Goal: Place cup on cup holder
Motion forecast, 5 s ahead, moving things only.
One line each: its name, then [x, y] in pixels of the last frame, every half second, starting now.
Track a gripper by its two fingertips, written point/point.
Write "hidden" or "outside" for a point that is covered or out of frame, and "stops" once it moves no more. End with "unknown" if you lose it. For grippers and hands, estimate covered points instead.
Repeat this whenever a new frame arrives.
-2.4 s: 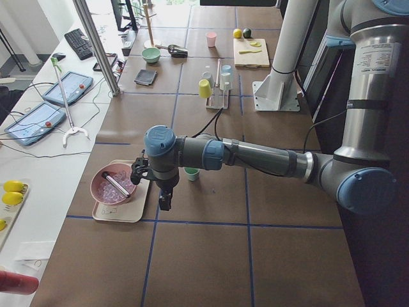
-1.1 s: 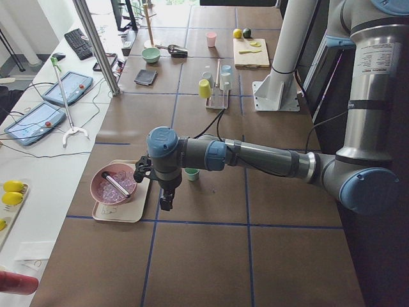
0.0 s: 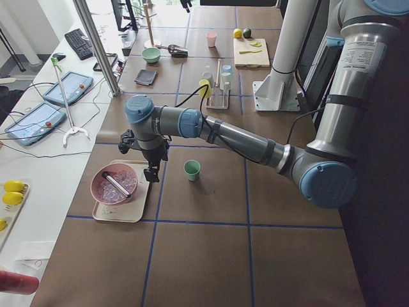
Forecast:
robot's left gripper: [158, 182]/[166, 163] [154, 166]/[162, 149] [172, 156]/[180, 141] [186, 159]/[193, 144] [185, 167]/[194, 153] [185, 176]/[194, 161] [181, 173]/[191, 159] [182, 176]/[191, 161] [183, 180]/[191, 165] [184, 182]/[191, 166] [188, 183]/[195, 167]
robot's right gripper: [188, 11]/[190, 6] [194, 23]/[196, 17] [200, 31]/[201, 25] [203, 36]/[204, 30] [206, 41]/[207, 35] [210, 44]/[210, 38] [212, 45]/[212, 39] [213, 46]/[213, 40] [215, 46]/[215, 41] [214, 46]/[214, 41] [209, 43]/[208, 38]

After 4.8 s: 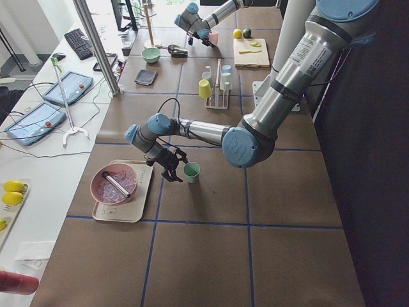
green cup: [192, 172] [192, 172] [192, 170] [191, 165] [190, 159] [178, 151] [165, 140] [158, 125] [158, 109] [170, 92] [192, 78]
pink cup: [213, 38] [204, 29] [196, 22] [193, 22] [190, 22] [185, 24] [180, 27] [178, 28] [180, 30] [188, 32] [198, 41]
robot's left gripper: [186, 182]/[193, 167] [191, 183]/[197, 167] [194, 183]/[199, 168] [196, 181]/[200, 169] [192, 171]/[196, 159] [177, 160]/[183, 150] [158, 148]/[168, 140] [147, 123]/[158, 118] [148, 110]/[160, 105] [164, 98]/[175, 93] [186, 82]/[197, 77]
robot's right gripper: [211, 44]/[211, 39] [203, 37]/[202, 32] [195, 28]/[193, 24] [192, 27]/[190, 23] [189, 30]/[185, 26] [183, 33]/[178, 30] [178, 35]/[172, 33] [175, 36]/[168, 34] [179, 33]/[171, 33] [187, 31]/[177, 32] [200, 36]/[191, 38]

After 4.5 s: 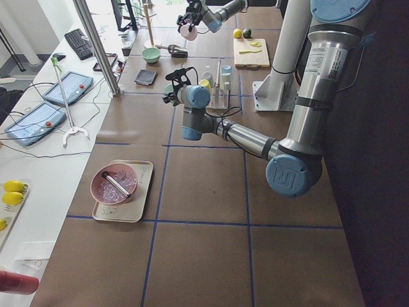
green cup: [171, 91] [193, 77] [210, 68] [215, 69] [219, 70] [222, 72] [224, 73] [226, 74] [226, 76] [226, 78] [227, 86]
pink cup: [189, 32] [199, 42] [206, 50] [205, 54] [205, 59] [205, 62] [206, 63] [207, 64] [207, 68] [207, 72] [207, 72]
robot's left gripper: [165, 97]/[177, 92] [188, 80]/[199, 75] [205, 69]/[216, 63] [213, 70]/[224, 67] [214, 70]/[225, 68] [216, 71]/[227, 68] [219, 73]/[230, 70] [220, 74]/[230, 71] [220, 75]/[230, 73] [220, 75]/[231, 73] [219, 76]/[234, 73]
robot's right gripper: [187, 31]/[178, 32] [202, 37]/[192, 38] [205, 48]/[196, 50] [196, 55]/[187, 56] [202, 60]/[193, 61] [206, 61]/[198, 63] [209, 61]/[200, 63] [209, 60]/[199, 62] [210, 59]/[198, 61] [200, 54]/[189, 55] [190, 53]/[179, 52]

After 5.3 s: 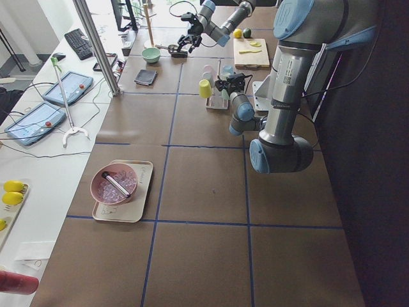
robot's left gripper: [219, 74]/[234, 70] [204, 66]/[220, 61] [180, 80]/[194, 73] [172, 109]/[184, 100] [171, 132]/[181, 121] [161, 139]/[171, 127] [173, 164]/[178, 148] [182, 205]/[181, 184] [188, 227]/[184, 204] [188, 228]/[184, 205] [184, 226]/[181, 203]
robot's right gripper: [185, 52]/[174, 51] [177, 50]/[169, 48] [174, 53]/[169, 49] [175, 50]/[171, 45] [177, 42]/[174, 36] [179, 28]/[178, 23] [185, 18]/[186, 13] [193, 12]/[195, 7] [195, 7]/[195, 1] stops

